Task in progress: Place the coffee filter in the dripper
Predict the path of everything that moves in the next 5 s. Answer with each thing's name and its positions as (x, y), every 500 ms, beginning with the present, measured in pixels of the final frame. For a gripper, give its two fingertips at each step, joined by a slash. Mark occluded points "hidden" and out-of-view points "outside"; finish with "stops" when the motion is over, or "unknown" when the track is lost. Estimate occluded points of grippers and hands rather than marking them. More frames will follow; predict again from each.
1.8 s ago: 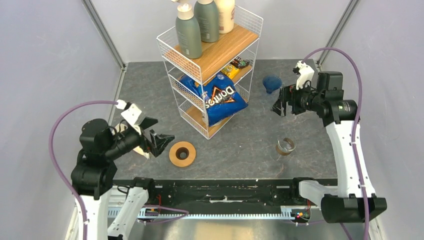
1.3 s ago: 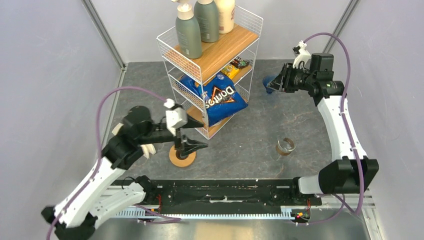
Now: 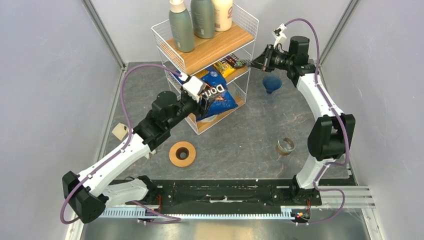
white wire shelf rack with snacks and bottles: (207, 66) (203, 61) (199, 55) (196, 47) (191, 38) (189, 35) stops
robot's left gripper: (203, 89)/(214, 97) (192, 88)/(201, 95) (184, 86)/(192, 91) (177, 77)/(184, 81) (166, 63)/(172, 67) (161, 57)/(168, 61) (143, 60)/(159, 69) (182, 116)/(190, 130) (189, 111)/(197, 125) (187, 109)/(196, 121) (185, 107)/(195, 117)
robot's right gripper: (248, 65)/(248, 65) (243, 70)/(243, 70) (238, 71)/(238, 71) (232, 68)/(232, 68) (226, 63)/(226, 63) (223, 59)/(223, 59) (235, 60)/(237, 59) (285, 108)/(296, 99) (300, 153)/(308, 141) (293, 163)/(299, 152) (287, 154)/(292, 143)

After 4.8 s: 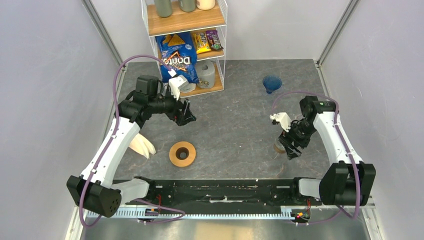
clear glass carafe: (284, 146) (278, 143) (259, 142) (234, 142) (224, 143) stops
robot's left gripper: (186, 107)/(196, 118) (183, 107)/(194, 116) (179, 110)/(191, 117) (170, 106)/(184, 110) (169, 107)/(183, 110) (169, 106)/(182, 109) (164, 123)/(177, 129) (171, 138)/(181, 142) (174, 145)/(181, 148) (179, 146)/(180, 147) (177, 138)/(177, 138)
robot's right gripper: (289, 158)/(294, 147) (283, 151)/(287, 141) (264, 148)/(263, 136) (237, 148)/(233, 136) (231, 148)/(228, 133) (252, 112)/(260, 99) (262, 111)/(273, 106) (263, 114)/(273, 110) (265, 119)/(275, 114) stops

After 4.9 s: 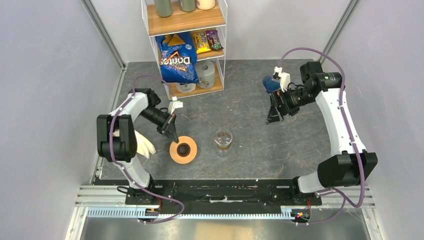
wooden ring dripper holder: (184, 150) (187, 125) (217, 129) (220, 131) (221, 134) stops
robot's left gripper: (178, 141)/(178, 141) (178, 118)/(178, 118) (207, 123)/(207, 123) (215, 123)/(215, 123) (214, 129)/(214, 129) (213, 130)/(213, 130) (214, 129)/(214, 129) (212, 131)/(214, 129) (205, 135)/(208, 131) (206, 136)/(209, 134) (207, 137)/(210, 135)

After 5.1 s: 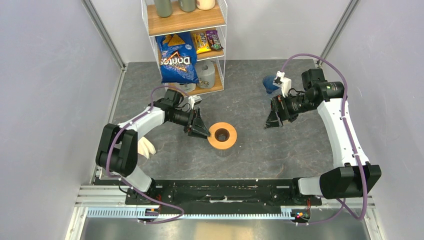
blue ribbed cone dripper: (272, 84) (272, 84) (272, 84) (272, 84) (272, 84) (272, 84) (272, 84) (271, 83) (250, 101) (230, 120) (227, 125)
robot's left gripper: (207, 137)/(210, 135) (211, 135)/(211, 134) (212, 135)/(213, 134) (206, 135)/(210, 131) (177, 110)/(186, 110) (165, 106)/(179, 108) (162, 111)/(177, 112) (162, 111)/(176, 112) (166, 103)/(180, 102) stops
robot's right gripper: (264, 126)/(273, 120) (264, 127)/(273, 121) (264, 127)/(273, 121) (264, 126)/(274, 120) (281, 88)/(295, 90) (282, 78)/(293, 82) (277, 82)/(283, 85) (278, 85)/(278, 85) (255, 80)/(255, 80) (233, 122)/(233, 122) (230, 121)/(230, 121)

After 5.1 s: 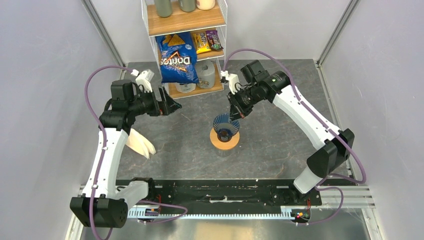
robot's left gripper: (167, 106)/(181, 105) (167, 107)/(181, 107) (167, 108)/(181, 107) (168, 108)/(181, 107) (169, 108)/(182, 107) (178, 112)/(189, 113) (203, 127)/(209, 128) (210, 129)/(214, 129) (213, 127)/(215, 127) stops
robot's right gripper: (230, 120)/(230, 120) (230, 124)/(230, 124) (229, 124)/(229, 124) (228, 123)/(228, 123) (229, 126)/(229, 126) (227, 126)/(232, 121) (237, 131)/(241, 128) (235, 131)/(238, 129) (234, 128)/(235, 128) stops

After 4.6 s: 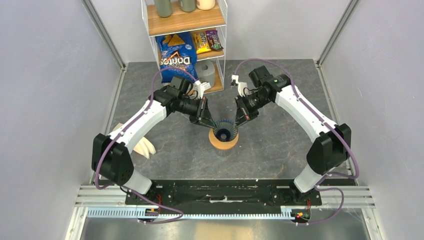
robot's left gripper: (216, 127)/(216, 127) (216, 127)/(216, 127) (215, 127)/(215, 127) (215, 127)/(215, 127) (214, 127)/(215, 127) (210, 126)/(216, 128) (194, 112)/(202, 113) (154, 114)/(159, 120) (140, 122)/(141, 126) (142, 135)/(146, 139) (131, 136)/(134, 136)
robot's right gripper: (234, 127)/(234, 127) (234, 126)/(234, 126) (234, 126)/(234, 126) (233, 125)/(233, 125) (234, 125)/(234, 125) (233, 126)/(236, 124) (229, 122)/(239, 114) (233, 123)/(242, 112) (234, 127)/(243, 116) stops

